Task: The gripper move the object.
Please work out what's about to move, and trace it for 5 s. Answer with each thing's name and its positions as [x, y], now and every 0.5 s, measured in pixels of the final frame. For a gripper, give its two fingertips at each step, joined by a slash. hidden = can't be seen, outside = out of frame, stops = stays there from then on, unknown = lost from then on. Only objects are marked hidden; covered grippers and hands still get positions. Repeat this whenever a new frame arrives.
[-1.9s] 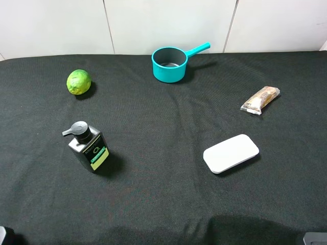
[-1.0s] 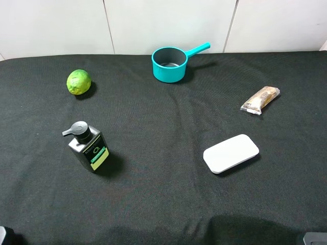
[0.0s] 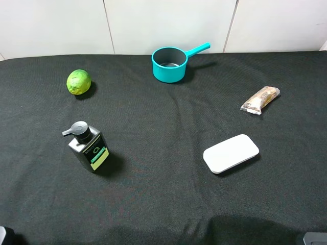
black robot gripper: outside outside outside outside outside [0, 98]/[9, 100] [0, 89]/[24, 91] [6, 79]/[42, 81] [24, 75]/[59, 78] [43, 74]/[74, 78] [53, 78]/[83, 82]

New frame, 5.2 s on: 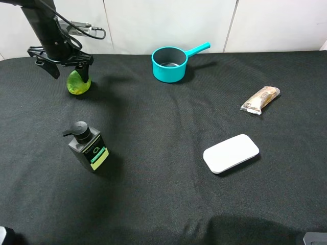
black robot gripper: [57, 79]/[86, 83] [60, 80]/[88, 84] [62, 85]/[89, 88] [64, 84]/[91, 87] [67, 87]/[93, 89] stops

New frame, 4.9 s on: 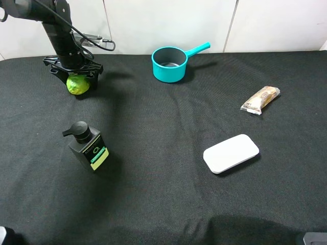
green lime: [79, 82] [79, 82] [79, 82] [79, 82] [81, 78] [88, 67] [104, 64] [119, 62] [136, 68] [154, 75] [169, 81]
black robot gripper: [69, 86]/[95, 89] [69, 86]/[95, 89] [71, 86]/[92, 88] [72, 86]/[92, 88] [73, 82]/[93, 84] [79, 71]/[101, 75] [95, 67]/[116, 72] [110, 65]/[132, 71] [128, 70]/[149, 78] [147, 75]/[167, 85] [162, 80]/[181, 91]

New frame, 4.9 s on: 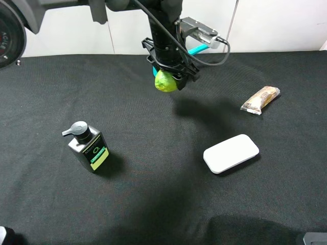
green lime: [168, 80] [172, 83] [176, 87] [177, 89] stops
black robot gripper: [161, 79]/[180, 90] [166, 83]/[184, 94] [170, 86]/[187, 98] [171, 88]/[188, 99] [170, 87]/[187, 99] [170, 89]/[186, 101] [170, 89]/[186, 101] [168, 89]/[187, 101] [166, 88]/[188, 102] [165, 83]/[188, 98] [165, 65]/[191, 82]

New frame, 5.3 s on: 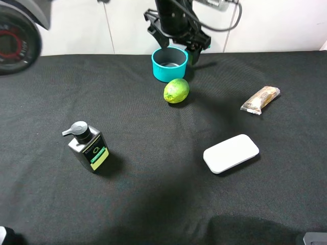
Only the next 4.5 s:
black robot gripper: [165, 48]/[193, 65] [158, 17]/[193, 32] [125, 1]/[165, 14] [69, 13]/[107, 25] outside outside outside outside outside outside

